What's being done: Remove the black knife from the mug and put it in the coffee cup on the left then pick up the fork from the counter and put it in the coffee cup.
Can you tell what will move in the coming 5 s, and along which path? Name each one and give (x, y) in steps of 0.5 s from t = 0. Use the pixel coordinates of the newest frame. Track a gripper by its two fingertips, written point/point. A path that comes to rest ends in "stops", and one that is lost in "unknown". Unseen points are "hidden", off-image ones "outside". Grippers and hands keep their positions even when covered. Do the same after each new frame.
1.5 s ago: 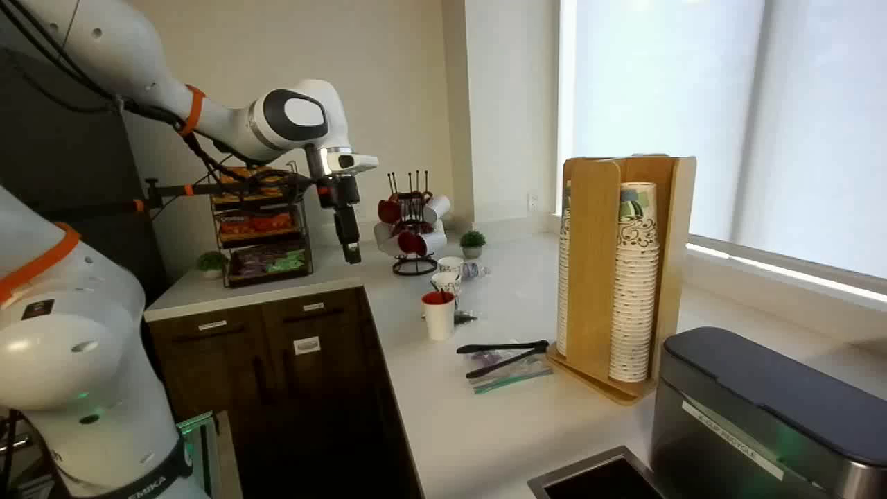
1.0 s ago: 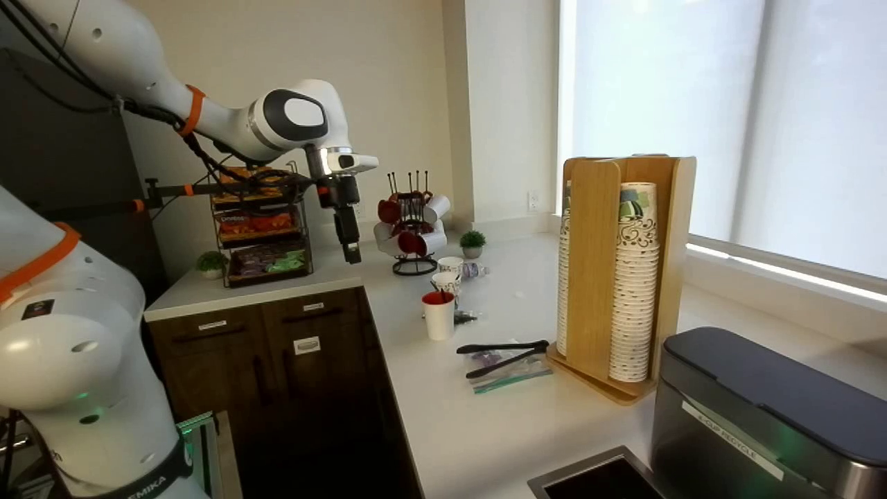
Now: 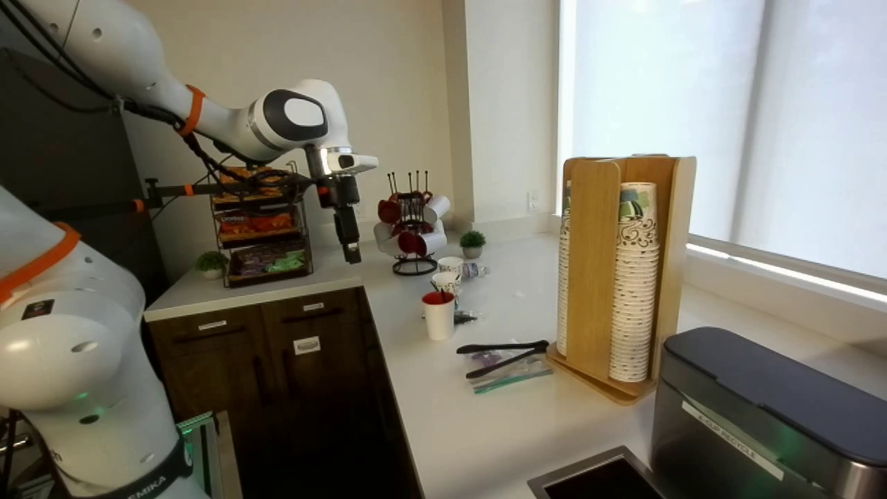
gripper: (357, 263)/(353, 262) (357, 263)/(353, 262) (362, 262)/(357, 261) (401, 272)/(400, 268) (418, 273)/(419, 267) (433, 273)/(442, 260) (445, 277)/(456, 261) (451, 278)/(460, 261) (443, 282)/(450, 266) stops

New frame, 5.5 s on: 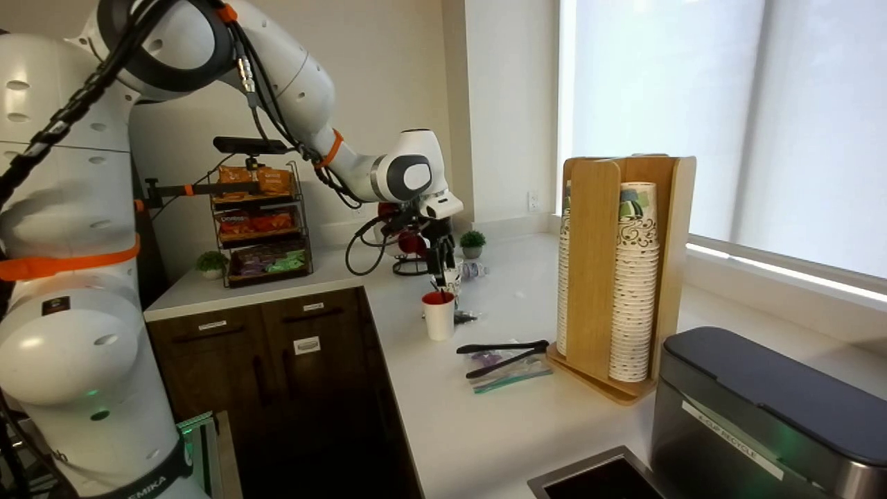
gripper: (443, 285)/(451, 269) (443, 285)/(451, 269) (443, 285)/(450, 268) (439, 290)/(445, 272) (439, 290)/(445, 272) (439, 290)/(445, 272) (439, 290)/(445, 272) (439, 290)/(445, 272) (440, 291)/(446, 273) (441, 295)/(447, 280) (443, 295)/(445, 290)

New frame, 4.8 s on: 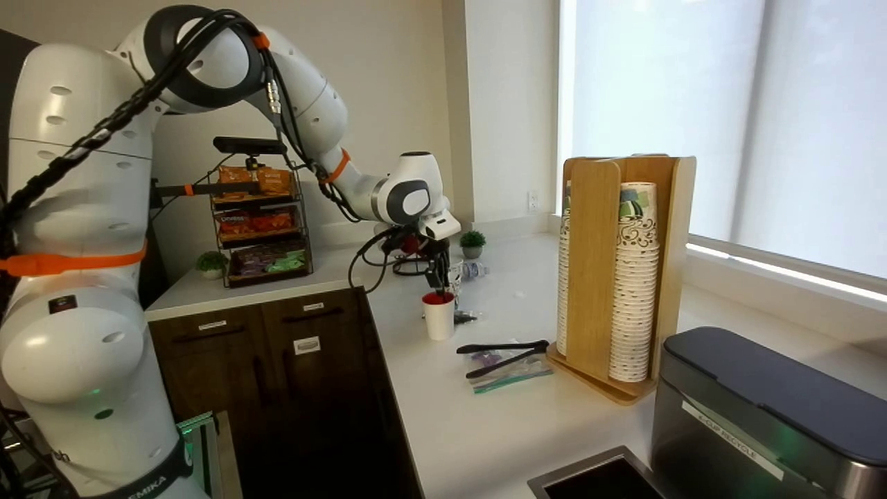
black plastic knife: (442, 306) (441, 292) (441, 279) (443, 256) (443, 255) (447, 248) (449, 246) (450, 246) (451, 251) (452, 257) (444, 287)
gripper: (442, 296)/(446, 287) (444, 292)/(444, 292) (439, 270)/(439, 270) (439, 239)/(439, 239) (439, 240)/(439, 239) (445, 224)/(444, 223) (443, 216)/(442, 215) (453, 231)/(452, 231) (453, 238)/(453, 238) (454, 243)/(453, 242) (456, 244)/(449, 236)

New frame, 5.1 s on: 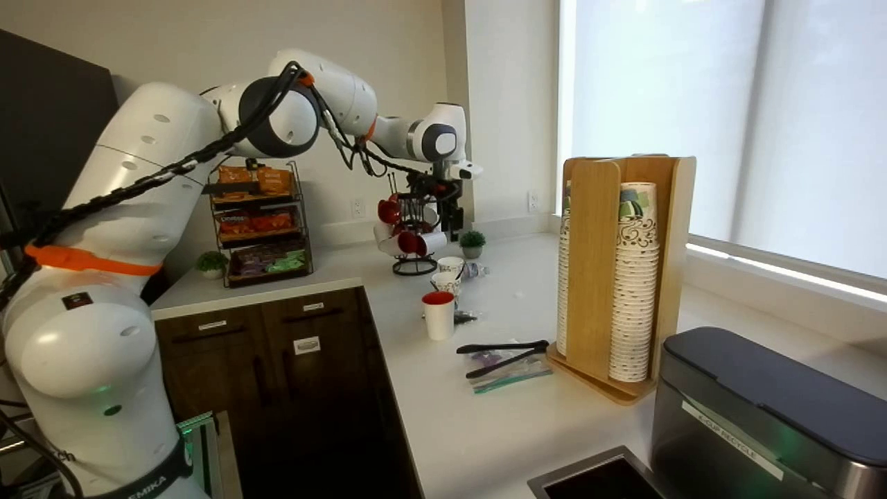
gripper: (455, 241)/(446, 233) (446, 237)/(433, 230) (446, 238)/(434, 232) (443, 242)/(430, 238) (437, 250)/(419, 256) (443, 247)/(422, 253) (444, 262)/(419, 270) (445, 263)/(420, 272) (450, 267)/(425, 278) (451, 273)/(427, 283) (454, 275)/(434, 284)

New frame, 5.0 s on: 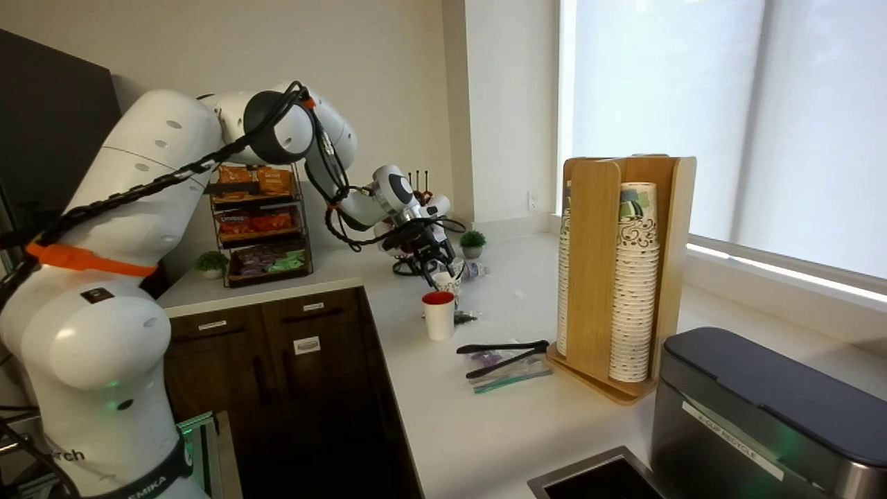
black plastic knife: (442, 295) (442, 295) (442, 295) (442, 295) (443, 295) (444, 295) (442, 283) (440, 257) (443, 245) (441, 249) (439, 254)
gripper: (454, 275)/(434, 284) (454, 276)/(437, 285) (454, 277)/(438, 285) (448, 279)/(432, 287) (444, 282)/(431, 288) (440, 286)/(438, 287) (440, 274)/(438, 275) (433, 241)/(432, 242) (439, 232)/(438, 233) (442, 240)/(440, 241) (437, 241)/(436, 241)

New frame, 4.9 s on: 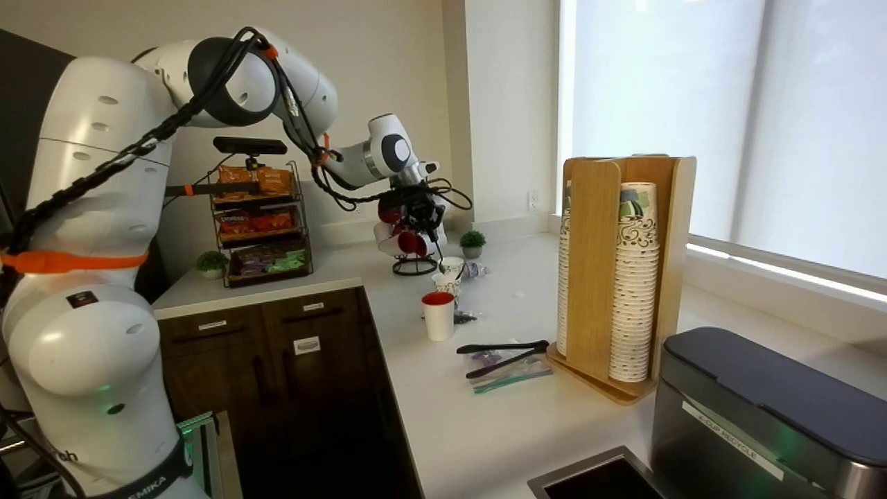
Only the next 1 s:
black plastic knife: (438, 252) (444, 266) (451, 279)

